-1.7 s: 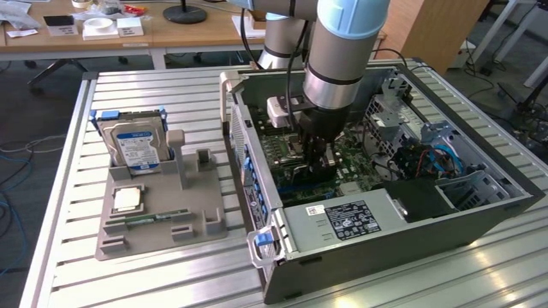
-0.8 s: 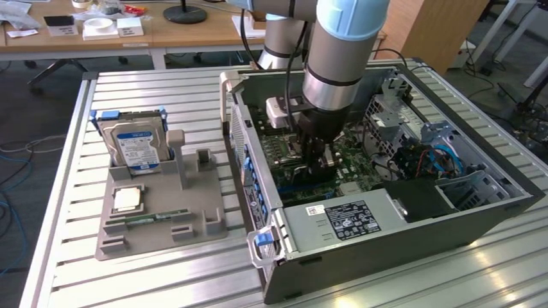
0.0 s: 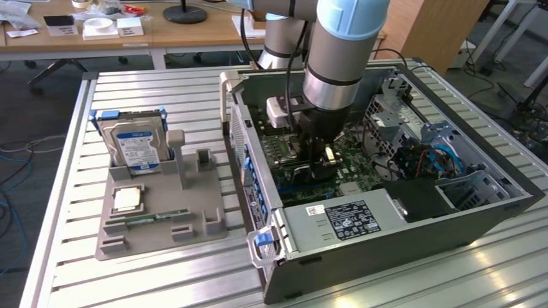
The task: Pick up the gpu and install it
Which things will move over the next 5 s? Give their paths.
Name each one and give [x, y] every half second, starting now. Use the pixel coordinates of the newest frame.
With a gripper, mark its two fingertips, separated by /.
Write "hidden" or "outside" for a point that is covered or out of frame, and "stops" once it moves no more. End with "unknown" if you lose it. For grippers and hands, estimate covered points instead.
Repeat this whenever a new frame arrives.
gripper: [303, 163]/[311, 180] [303, 161]/[311, 181] [303, 161]/[311, 181] [303, 161]/[311, 181] [303, 160]/[312, 179] [304, 156]/[313, 175] [306, 151]/[315, 171] [307, 147]/[316, 166] [308, 143]/[317, 163] stops

